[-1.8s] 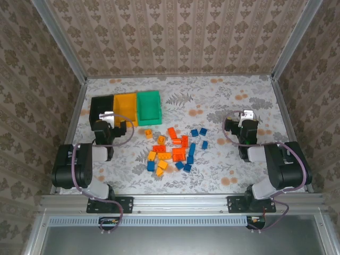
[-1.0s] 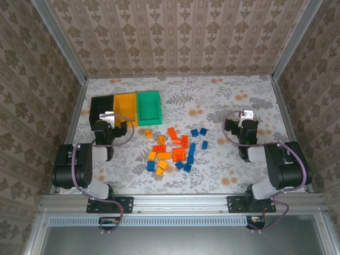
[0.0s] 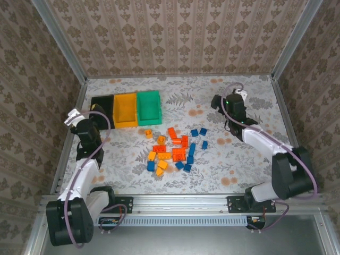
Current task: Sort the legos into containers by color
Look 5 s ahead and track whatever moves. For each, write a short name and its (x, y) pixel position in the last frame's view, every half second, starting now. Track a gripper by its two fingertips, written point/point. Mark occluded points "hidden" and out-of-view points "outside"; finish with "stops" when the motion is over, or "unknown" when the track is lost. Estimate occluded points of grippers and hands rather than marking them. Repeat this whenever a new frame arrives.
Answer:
joined black, yellow and green bins: (126, 110) (126, 110) (128, 109) (144, 104) (172, 103) (177, 110) stops
robot's left gripper: (79, 120)/(94, 107) (90, 116)/(103, 105) (99, 121)/(113, 110) (104, 119)/(118, 108) (111, 118)/(126, 109) (112, 118)/(127, 109) (112, 119)/(127, 110) (113, 119)/(128, 110) (121, 119)/(136, 112) (123, 121)/(138, 114) (123, 122)/(139, 116)
robot's right gripper: (217, 98)/(234, 106) (165, 104)/(180, 106) (159, 106)/(166, 107) (176, 106)/(179, 106) (209, 104)/(211, 104) (210, 113)/(212, 112) (209, 112)/(211, 112) (205, 111)/(214, 110) (206, 129)/(219, 131) (202, 143)/(211, 145) (204, 138)/(208, 139)

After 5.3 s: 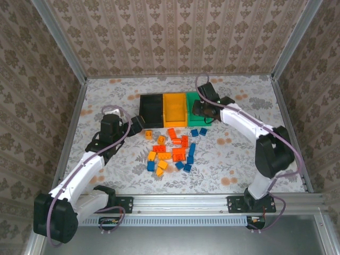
small yellow brick: (148, 135) hidden hidden hidden hidden (150, 117) (148, 114) stops
robot's left gripper: (125, 126)/(140, 120) (131, 135)/(146, 132) (140, 133)/(153, 134) (143, 135)/(150, 135) (145, 126)/(151, 126) (144, 109)/(149, 108) (142, 104)/(160, 103) (134, 121)/(152, 120) (130, 125)/(148, 123) (126, 127)/(145, 124) (126, 127)/(145, 124)
robot's right gripper: (196, 109)/(200, 110) (193, 104)/(204, 106) (195, 105)/(206, 107) (196, 104)/(207, 107) (199, 109)/(210, 112) (201, 112)/(213, 115) (194, 126)/(205, 127) (178, 143)/(189, 141) (172, 141)/(183, 139) stops

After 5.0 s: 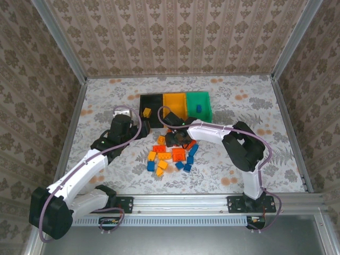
yellow brick with printed mark: (161, 140) (161, 140) (161, 140) (161, 140) (161, 140) (161, 140) hidden hidden hidden (156, 109) (156, 109)
rounded orange brick: hidden hidden hidden hidden (172, 110) (172, 118) (177, 118) (180, 118) (180, 118) hidden hidden
robot's left gripper: (126, 127)/(145, 124) (126, 128)/(144, 125) (126, 128)/(144, 125) (127, 128)/(145, 125) (131, 131)/(148, 129) (148, 134)/(163, 136) (157, 138)/(166, 141) (156, 131)/(161, 132) (144, 109)/(152, 109) (144, 103)/(163, 103) (127, 128)/(146, 125)
robot's right gripper: (170, 143)/(182, 141) (170, 145)/(180, 143) (172, 145)/(180, 143) (170, 118)/(179, 117) (169, 108)/(178, 108) (171, 110)/(184, 110) (182, 113)/(194, 114) (185, 111)/(197, 113) (190, 116)/(202, 118) (181, 129)/(193, 129) (168, 138)/(179, 135)

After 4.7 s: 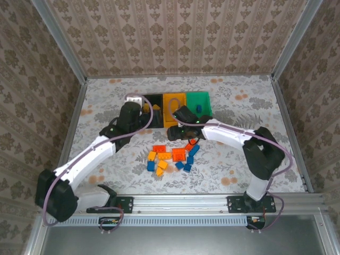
long blue brick: (194, 150) (194, 150) (194, 150) (194, 150) (194, 150) (194, 150) (194, 150) (199, 154) (203, 158) (206, 153) (206, 136)
robot's left gripper: (137, 113)/(156, 112) (126, 129)/(145, 126) (124, 129)/(143, 126) (124, 129)/(142, 126) (125, 130)/(144, 126) (126, 130)/(145, 127) (128, 131)/(146, 128) stops
robot's right gripper: (171, 135)/(183, 133) (169, 138)/(179, 135) (171, 136)/(176, 134) (174, 134)/(179, 133) (173, 107)/(178, 107) (177, 114)/(190, 113) (192, 141)/(204, 143) (195, 149)/(205, 151) (200, 152)/(212, 154) (205, 156)/(210, 157) (203, 122)/(207, 123)

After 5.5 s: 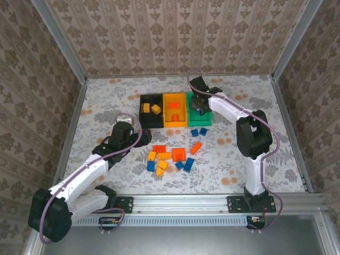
long orange brick: (195, 148) (195, 148) (195, 148) (195, 148) (195, 148) (195, 148) (195, 148) (195, 148) (197, 149) (200, 143) (198, 131)
long orange brick: (159, 149) hidden hidden hidden hidden hidden hidden hidden (177, 112) stops
robot's left gripper: (130, 136)/(148, 133) (143, 143)/(160, 145) (150, 144)/(167, 148) (152, 147)/(163, 150) (153, 140)/(164, 143) (169, 108)/(180, 110) (171, 105)/(187, 108) (164, 111)/(182, 115) (148, 131)/(166, 133) (141, 131)/(160, 132) (136, 135)/(154, 135)
robot's right gripper: (195, 105)/(203, 107) (193, 109)/(204, 111) (194, 113)/(206, 116) (195, 111)/(207, 113) (197, 111)/(209, 114) (203, 121)/(215, 124) (204, 126)/(216, 129) (197, 135)/(208, 137) (192, 146)/(202, 148) (204, 148)/(207, 148) (188, 120)/(192, 120)

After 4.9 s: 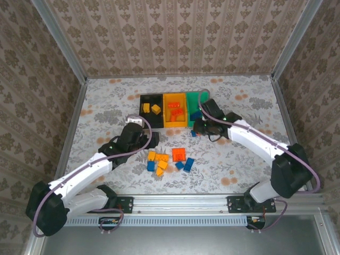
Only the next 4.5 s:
long orange brick: (198, 131) hidden (175, 110) stops
small yellow brick: (151, 156) (151, 156) (151, 156) hidden hidden hidden hidden hidden hidden (152, 116)
robot's left gripper: (136, 134)/(155, 135) (134, 138)/(153, 138) (137, 143)/(154, 143) (145, 153)/(158, 156) (143, 151)/(153, 153) (142, 149)/(154, 151) (144, 153)/(151, 154) (147, 127)/(153, 127) (147, 108)/(155, 108) (146, 104)/(165, 105)
robot's right gripper: (196, 128)/(200, 129) (174, 109)/(178, 109) (170, 106)/(180, 106) (180, 116)/(191, 117) (180, 116)/(191, 117) (181, 116)/(191, 117) (182, 114)/(193, 115) (187, 116)/(198, 118) (191, 123)/(202, 125) (194, 131)/(206, 133)

